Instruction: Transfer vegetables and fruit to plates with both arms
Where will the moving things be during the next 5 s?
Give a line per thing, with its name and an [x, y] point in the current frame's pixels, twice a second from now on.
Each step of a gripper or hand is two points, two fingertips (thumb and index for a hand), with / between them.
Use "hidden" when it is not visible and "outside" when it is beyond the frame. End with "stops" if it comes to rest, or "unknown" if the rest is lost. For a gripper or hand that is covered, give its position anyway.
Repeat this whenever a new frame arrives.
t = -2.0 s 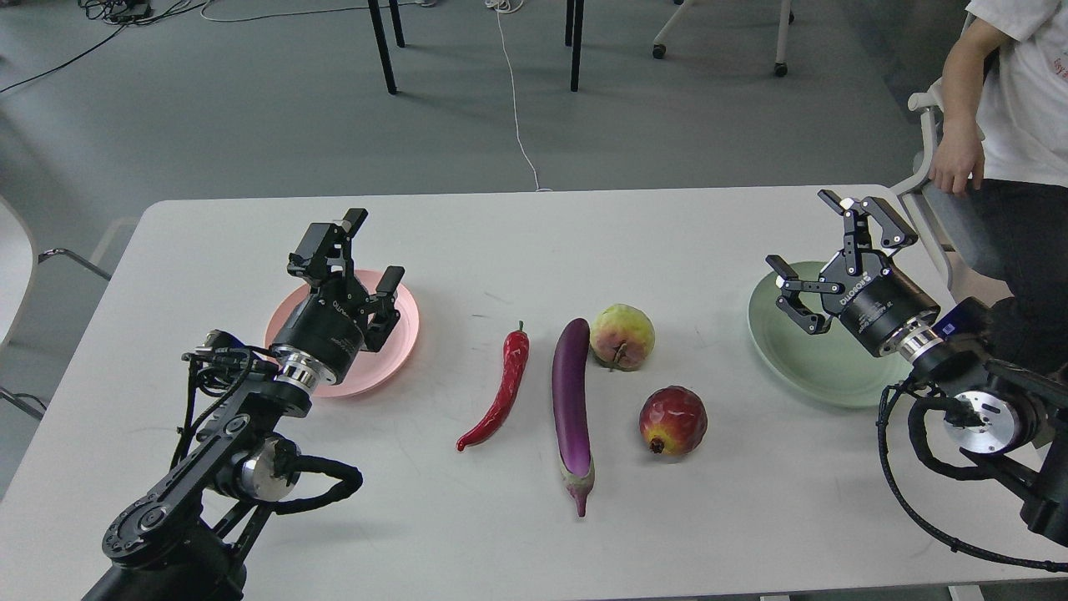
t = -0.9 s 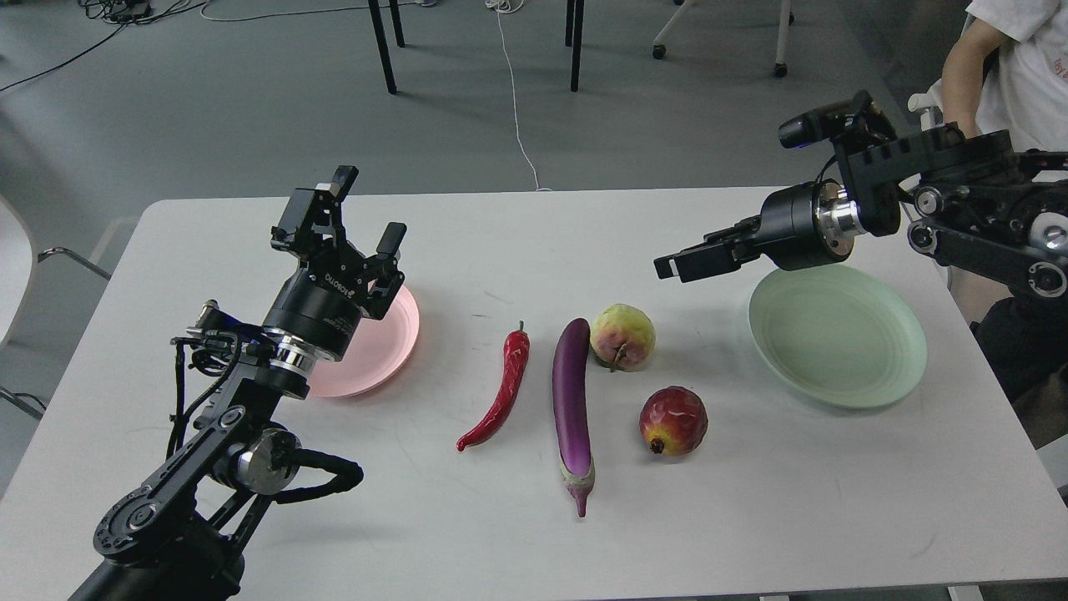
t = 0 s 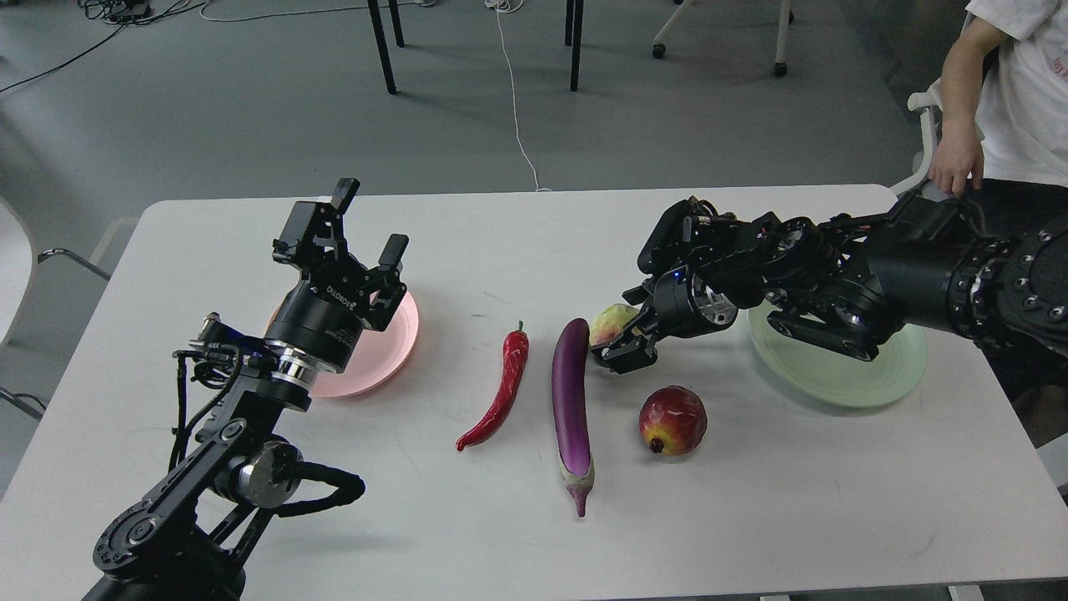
yellow-green peach: [621, 336] [619, 336] [674, 255] [859, 287] [868, 294] [864, 293] [866, 299] hidden hidden [863, 297] [863, 297]
red pomegranate: [673, 421] [673, 421] [673, 421] [673, 421] [673, 421] [673, 421] [673, 421] [673, 421] [673, 421] [674, 418] [708, 398]
robot's left gripper: [358, 184]/[408, 235] [358, 183]/[408, 234] [359, 177]/[411, 229] [362, 180]/[414, 232] [368, 180]/[420, 232] [368, 183]/[420, 235] [371, 187]/[423, 239] [373, 193]/[425, 245] stops
robot's right gripper: [599, 355]/[628, 306] [609, 348]/[624, 321] [653, 272]/[667, 249] [861, 292]/[881, 269] [858, 304]/[881, 278] [850, 314]/[891, 267] [746, 302]/[787, 260] [667, 400]/[698, 354] [660, 430]/[689, 383] [660, 427]/[676, 401] [674, 376]/[687, 357]

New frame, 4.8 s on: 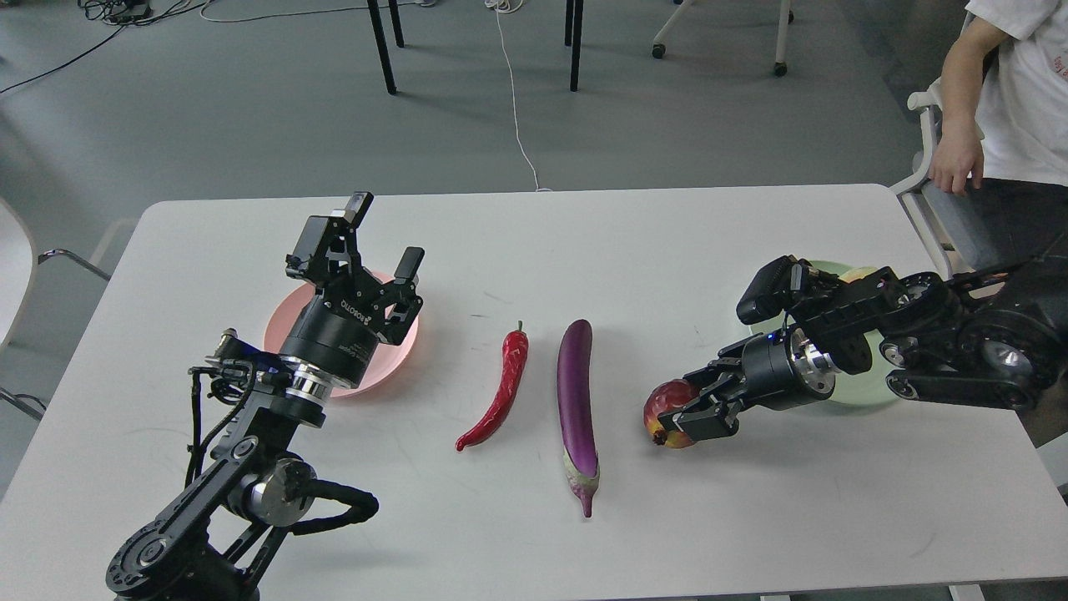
red pomegranate: [678, 412] [779, 365] [856, 337] [866, 346] stops
red chili pepper: [502, 391] [502, 391] [502, 391] [502, 391] [502, 391] [502, 391] [502, 391] [502, 391] [502, 391] [483, 374] [420, 335]
robot's left gripper: [372, 197]/[424, 248] [383, 200]/[434, 251] [387, 198]/[438, 250] [385, 197]/[436, 249] [450, 212]/[467, 257] [590, 332]/[541, 297] [545, 366]/[495, 330] [533, 397]/[484, 363] [525, 396]/[509, 385] [519, 382]/[514, 379] [480, 306]/[474, 304]
robot's right gripper: [666, 418]/[679, 398] [797, 296]/[813, 273] [845, 357]/[875, 317] [831, 334]/[872, 289] [779, 170]/[795, 216] [828, 160]/[799, 224] [829, 162]/[800, 225] [827, 166]/[798, 229] [824, 169]/[797, 231] [824, 175]/[797, 237] [824, 178]/[797, 239]

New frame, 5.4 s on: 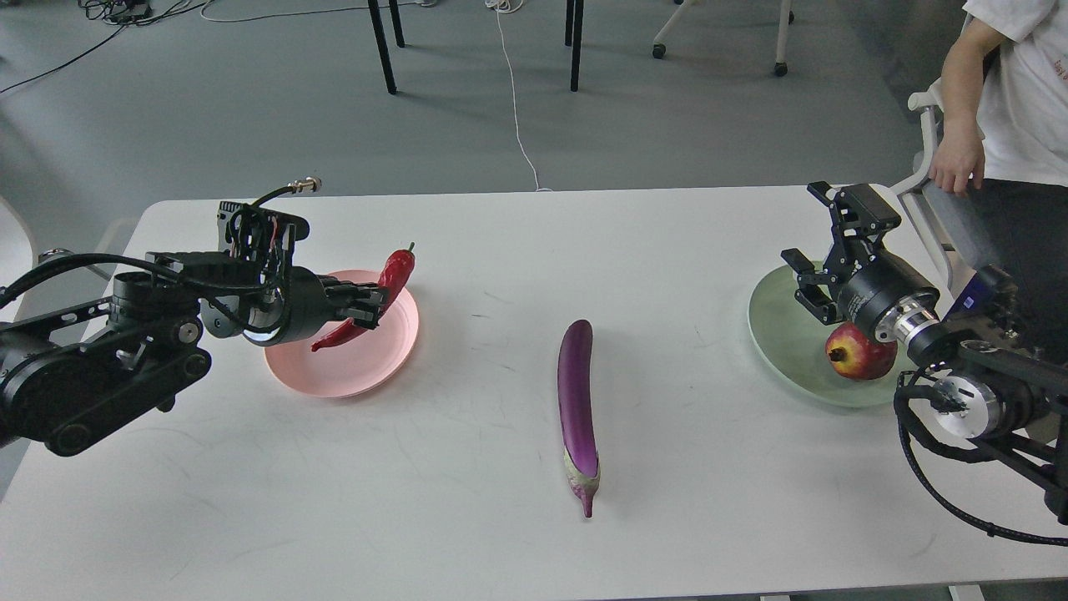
red chili pepper: [372, 304] [362, 324] [365, 341] [365, 347] [365, 347] [365, 347] [365, 347] [365, 347] hidden [365, 347] [365, 347]
long purple eggplant: [576, 416] [576, 416] [576, 416] [576, 416] [576, 416] [578, 416] [584, 406] [585, 381] [530, 329] [455, 300] [395, 319]
robot's left gripper: [387, 302]/[380, 300] [370, 333]/[312, 318] [545, 338]/[489, 313] [594, 357]/[535, 337] [615, 390]/[556, 363] [614, 397]/[557, 370] [600, 399]/[589, 394] [601, 358]/[593, 354] [538, 299]/[531, 297] [457, 282]/[451, 280] [402, 299]/[395, 297]
robot's right gripper: [813, 186]/[787, 247] [808, 187]/[782, 248] [810, 186]/[783, 247] [863, 123]/[818, 187] [860, 151]/[811, 213] [857, 156]/[808, 218] [857, 159]/[809, 220] [857, 159]/[809, 221] [857, 161]/[811, 222] [856, 163]/[810, 225] [846, 175]/[801, 235]

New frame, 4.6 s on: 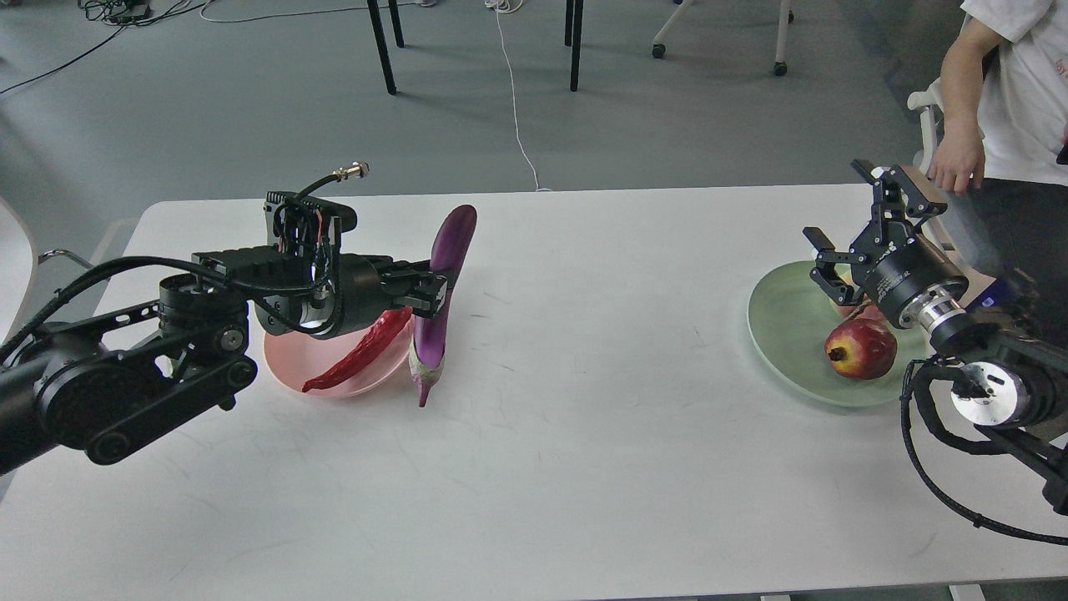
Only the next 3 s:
long purple eggplant: [437, 302] [378, 326] [334, 319] [314, 334] [291, 342] stops
human hand: [978, 187]/[959, 194] [978, 187]/[959, 194] [978, 187]/[959, 194] [978, 187]/[959, 194] [978, 187]/[959, 194] [993, 180]/[974, 190] [1019, 164]/[1004, 180]
robot's left gripper: [440, 285]/[434, 283] [390, 305]/[383, 303] [344, 302]/[336, 299] [336, 307]/[301, 298] [345, 317]/[288, 302] [423, 227]/[379, 244] [401, 157]/[420, 219]
robot's right gripper: [856, 163]/[810, 225] [834, 181]/[792, 241] [827, 190]/[786, 250] [827, 191]/[785, 251] [826, 192]/[785, 251] [831, 183]/[788, 243] [806, 170]/[761, 230]

